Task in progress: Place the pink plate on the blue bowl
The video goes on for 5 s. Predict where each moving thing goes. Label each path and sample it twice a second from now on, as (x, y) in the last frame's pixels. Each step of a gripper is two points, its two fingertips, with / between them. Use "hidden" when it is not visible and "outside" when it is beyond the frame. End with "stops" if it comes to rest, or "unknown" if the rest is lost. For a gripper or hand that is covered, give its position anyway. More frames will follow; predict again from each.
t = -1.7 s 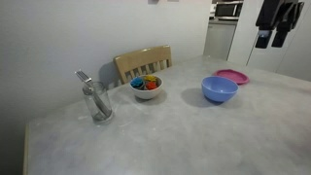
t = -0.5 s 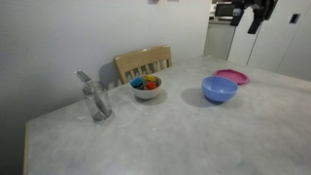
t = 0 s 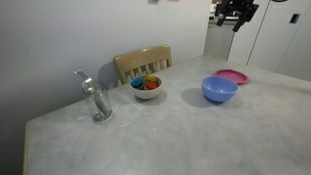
gripper: (234, 31)/(219, 27) (232, 35)/(217, 31) (238, 44)/(225, 47) (231, 59)/(220, 63) (231, 69)/(220, 73) (233, 72)/(223, 77) (234, 73)/(223, 78) (233, 77)/(222, 83) (229, 80)/(223, 83) (226, 80)/(225, 81) (227, 74)/(226, 75)

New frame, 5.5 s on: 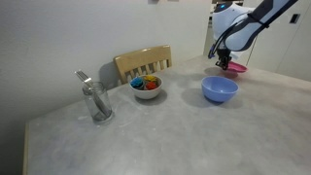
pink plate: (232, 67) (230, 63) (230, 61) (230, 65) (229, 71) (227, 77) (223, 80) stops
gripper: (226, 68)/(225, 70) (224, 66)/(223, 67) (226, 62)/(225, 64) (226, 69)/(226, 70) (226, 75)/(226, 77) (226, 84)/(226, 86) (222, 87)/(221, 89) (220, 89)/(220, 91) (222, 90)/(222, 92) (225, 88)/(225, 99) (229, 78)/(229, 97)

